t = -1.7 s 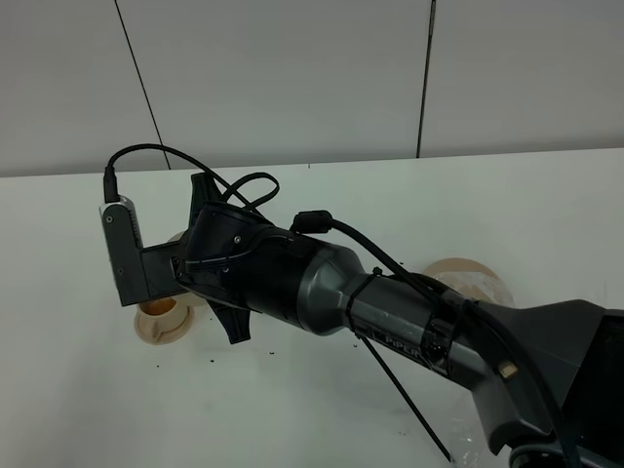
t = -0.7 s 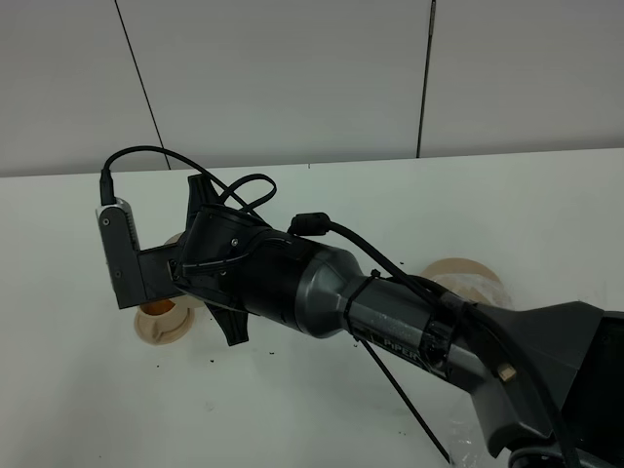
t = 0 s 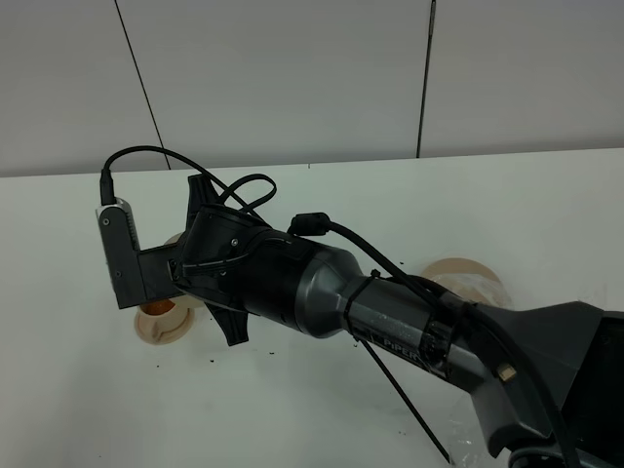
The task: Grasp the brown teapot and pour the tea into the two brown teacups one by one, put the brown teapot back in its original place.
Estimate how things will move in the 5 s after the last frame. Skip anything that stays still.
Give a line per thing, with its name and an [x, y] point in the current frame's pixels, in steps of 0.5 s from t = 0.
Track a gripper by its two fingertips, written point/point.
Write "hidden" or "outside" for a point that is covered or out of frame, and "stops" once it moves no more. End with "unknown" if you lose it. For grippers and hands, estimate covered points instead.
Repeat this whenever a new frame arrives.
black gripper: [227, 271]/[224, 258] [227, 271]/[224, 258] [227, 271]/[224, 258] [227, 271]/[224, 258] [227, 270]/[224, 257] [227, 267]/[224, 255] [226, 265]/[223, 252] [226, 263]/[223, 250] [225, 263]/[222, 250] [223, 263]/[219, 250] [225, 256]/[221, 244]

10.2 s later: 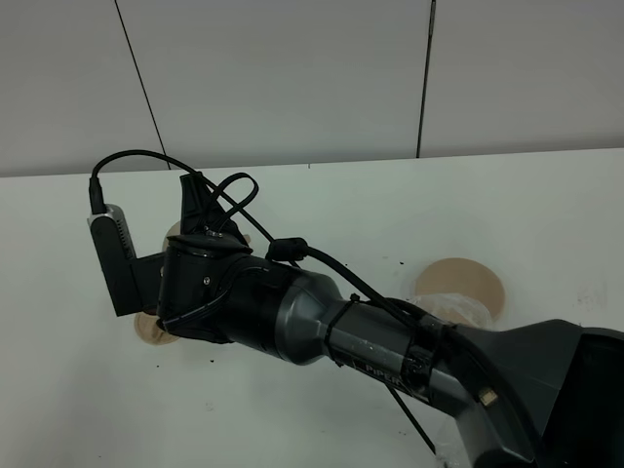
brown teapot: [199, 254] [200, 255] [197, 257] [192, 265] [194, 253] [211, 243] [205, 248] [178, 254] [184, 244] [202, 221] [194, 215]
black gripper: [222, 249]/[218, 236] [223, 249]/[219, 236] [220, 253]/[216, 240] [217, 261]/[214, 248] [227, 257]/[227, 245] [246, 242]/[247, 230] [243, 245]/[246, 233] [219, 252]/[223, 240] [224, 242]/[228, 231] [240, 219]/[244, 207] [230, 213]/[234, 201]

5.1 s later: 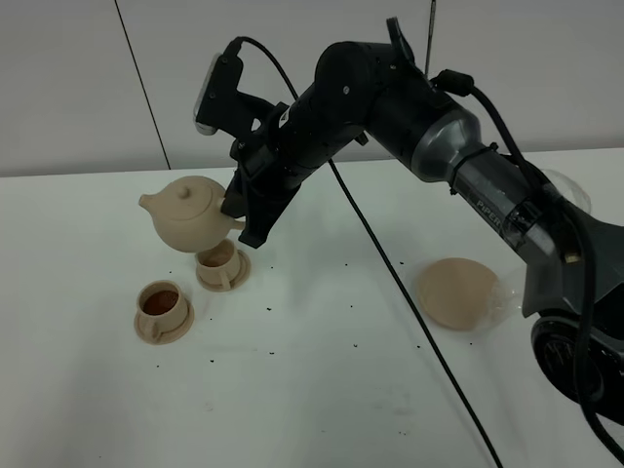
brown teapot: [190, 214] [231, 207] [237, 211] [243, 215] [249, 219] [249, 221] [249, 222] [251, 225] [252, 228] [242, 231] [242, 226]
black gripper: [226, 213]/[230, 201] [265, 207]/[269, 196] [270, 210]/[274, 199] [275, 213]/[278, 203] [280, 216]/[283, 206] [280, 217]/[282, 206] [280, 218]/[282, 207] [281, 219]/[283, 209] [280, 222]/[281, 211] [270, 224]/[271, 213] [270, 219]/[271, 209]

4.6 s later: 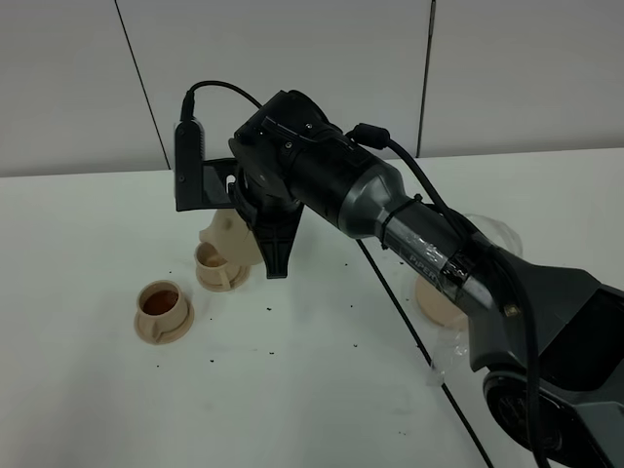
brown teapot: [241, 231] [242, 225] [244, 219] [244, 215] [243, 218] [242, 221] [237, 223] [235, 222] [236, 223] [235, 226] [232, 228]
black gripper: [269, 224]/[270, 214] [270, 219]/[271, 208] [271, 213]/[271, 202] [272, 209]/[272, 199] [270, 212]/[270, 201] [268, 215]/[268, 204] [263, 217]/[263, 206] [261, 215]/[260, 204] [262, 215]/[261, 204] [261, 218]/[260, 207] [258, 220]/[257, 210]

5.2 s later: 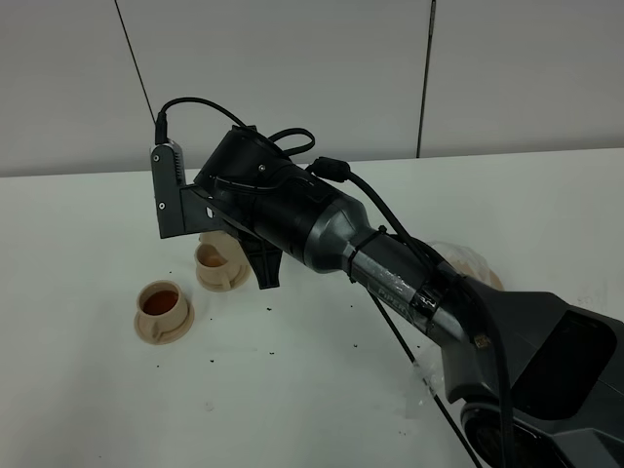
black gripper: [258, 220]/[257, 210] [261, 218]/[260, 207] [261, 217]/[260, 207] [261, 217]/[260, 206] [256, 216]/[253, 206] [257, 213]/[254, 202] stops

